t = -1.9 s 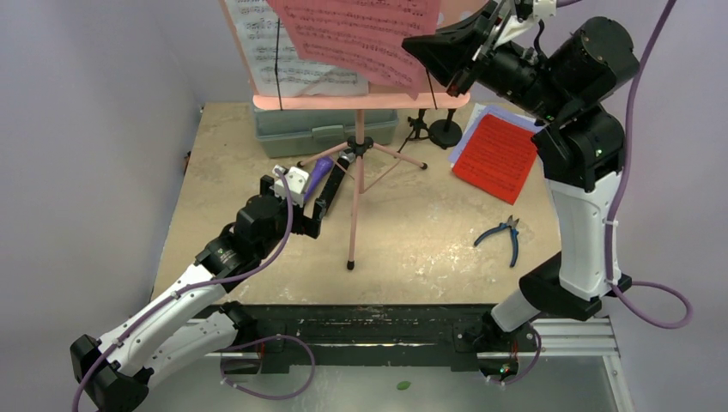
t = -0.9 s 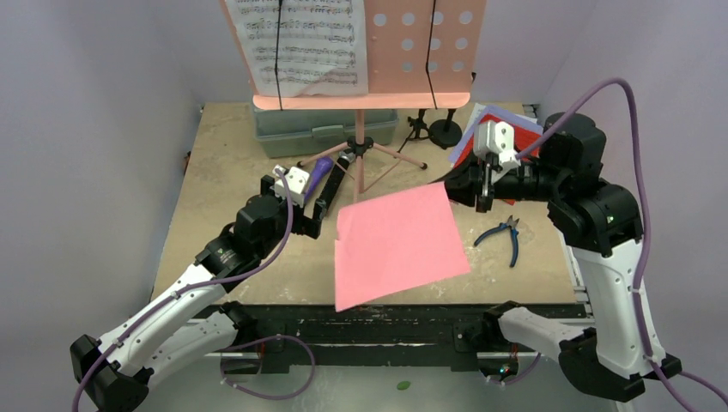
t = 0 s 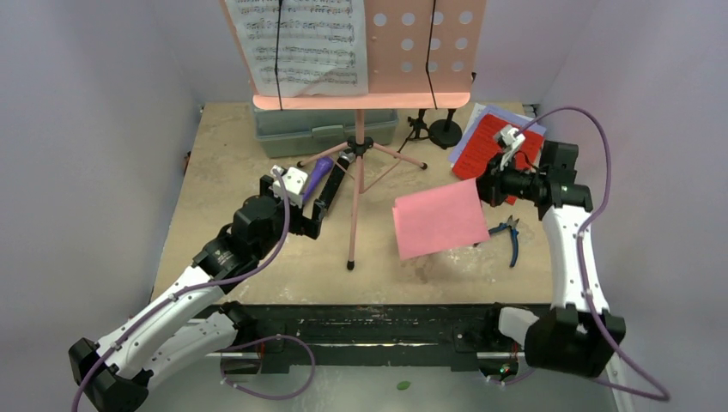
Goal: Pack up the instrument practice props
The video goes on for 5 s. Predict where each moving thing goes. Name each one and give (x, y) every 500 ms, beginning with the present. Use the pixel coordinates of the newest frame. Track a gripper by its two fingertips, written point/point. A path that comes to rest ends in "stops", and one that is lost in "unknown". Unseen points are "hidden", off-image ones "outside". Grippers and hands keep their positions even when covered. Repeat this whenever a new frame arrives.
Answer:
pink sheet music page: (440, 220) (466, 186) (473, 182) (479, 177) (485, 168) stops
robot's right gripper: (464, 188)/(465, 187) (492, 172)/(493, 172) (503, 169)/(504, 169) (510, 166)/(512, 166) (512, 168)/(519, 170) (513, 165)/(524, 168) (510, 164)/(530, 169) (505, 153)/(529, 150) (490, 175)/(517, 159) (458, 192)/(475, 159) (421, 175)/(427, 125)

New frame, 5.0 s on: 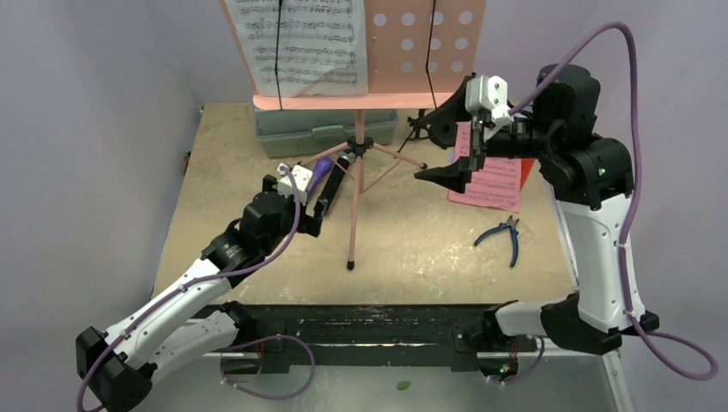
robot's right gripper: (415, 172)/(421, 120) (378, 113)/(391, 56) (343, 94)/(364, 41) (340, 76)/(369, 26) (331, 76)/(359, 30) (336, 65)/(368, 18) (334, 55)/(370, 15) (329, 65)/(357, 25) (335, 58)/(344, 44) (322, 58)/(336, 38) (332, 31)/(332, 30)

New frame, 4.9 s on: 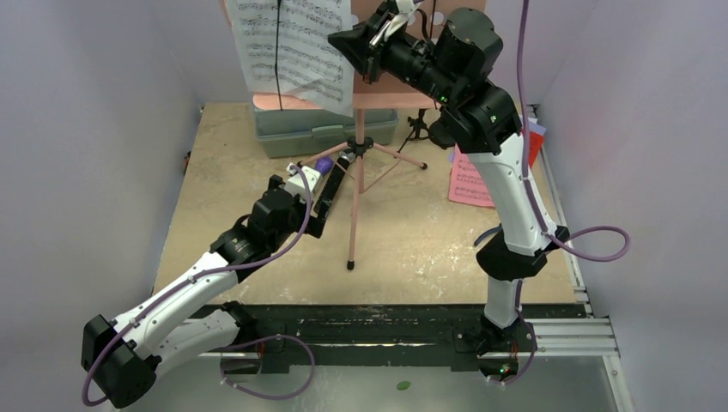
white sheet music page: (296, 40) (339, 21) (359, 24) (367, 121) (376, 204) (389, 206) (408, 213) (430, 207) (457, 186) (476, 169) (485, 162)
robot's right gripper: (330, 35)/(330, 34) outside (401, 45)/(402, 43) (386, 128)/(386, 127) (414, 165)/(414, 164) (429, 179)/(429, 178) (438, 198)/(438, 197) (448, 200)/(448, 199) (475, 180)/(475, 179) (495, 169)/(495, 169) (510, 163)/(510, 163)

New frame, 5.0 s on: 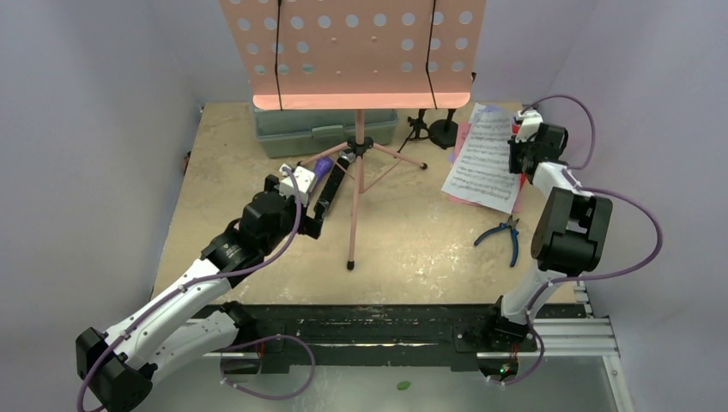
robot's left gripper: (292, 194)/(325, 211) (293, 195)/(325, 211) (293, 194)/(326, 211) (302, 191)/(334, 211) (327, 193)/(354, 213) (336, 197)/(357, 210) (344, 195)/(360, 201) (362, 189)/(365, 190) (367, 194)/(370, 194) (378, 200)/(382, 199) (377, 206)/(395, 204)
robot's right gripper: (511, 162)/(512, 162) (512, 151)/(536, 148) (499, 148)/(530, 143) (473, 156)/(499, 145) (455, 181)/(469, 157) (432, 203)/(440, 173) stops

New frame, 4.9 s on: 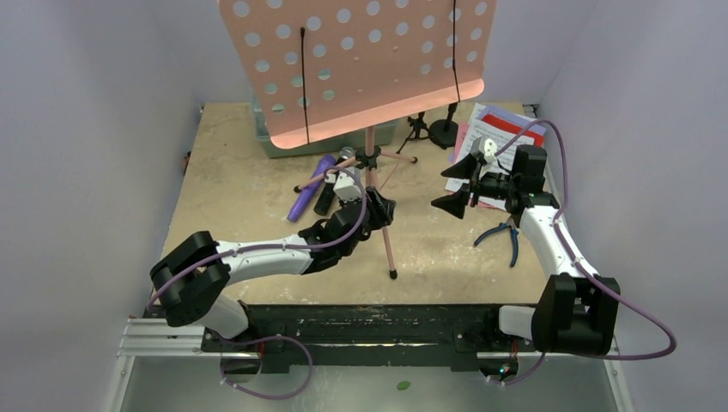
black microphone with silver head: (333, 181) (340, 184) (347, 188) (358, 192) (365, 193) stops
robot's left gripper: (379, 204)/(394, 202) (365, 213)/(389, 221) (331, 195)/(356, 208) (339, 180)/(361, 196) (346, 166)/(362, 177) (356, 163)/(366, 170) (362, 163)/(364, 164) (360, 159)/(361, 159) (351, 167)/(359, 160) (336, 172)/(351, 168) (350, 166)/(354, 165)

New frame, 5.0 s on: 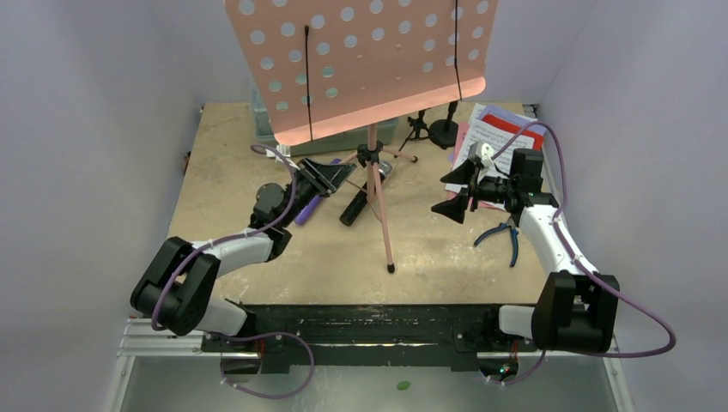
robot's left gripper: (350, 166)/(354, 164) (350, 157)/(356, 153) (350, 161)/(357, 156) (342, 170)/(349, 167) (336, 172)/(355, 184) (338, 162)/(357, 179) (357, 156)/(370, 169) (362, 159)/(366, 162) (361, 158)/(364, 158) (349, 163)/(364, 164) (352, 168)/(366, 169)

